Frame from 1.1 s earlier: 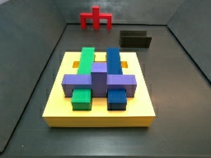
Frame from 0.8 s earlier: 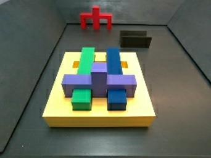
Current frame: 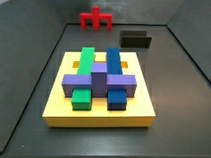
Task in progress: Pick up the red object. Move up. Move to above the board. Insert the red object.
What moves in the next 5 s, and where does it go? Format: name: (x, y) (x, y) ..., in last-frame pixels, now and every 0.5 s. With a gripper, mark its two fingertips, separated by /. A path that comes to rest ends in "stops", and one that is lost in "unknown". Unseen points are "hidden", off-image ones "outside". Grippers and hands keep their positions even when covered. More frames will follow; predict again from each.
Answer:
red three-pronged block: (96, 18) (96, 18) (95, 18) (95, 18) (94, 18) (94, 16) (93, 3) hidden hidden hidden (99, 1)
robot gripper: outside (87, 10)/(105, 11) (91, 12)/(100, 12) (91, 12)/(99, 12) (90, 12)/(98, 13) (90, 13)/(99, 13) outside outside outside outside outside

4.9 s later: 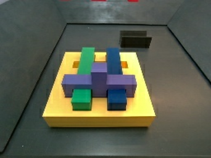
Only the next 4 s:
red three-pronged block: (99, 0) (99, 2) (99, 8) (99, 15) (99, 32) (98, 40) (99, 41) (99, 45) (99, 50)
robot gripper: outside outside outside outside (89, 26)/(106, 26) (88, 31)/(106, 30) (89, 33)/(106, 32) (90, 37)/(106, 37) (90, 42)/(106, 42)

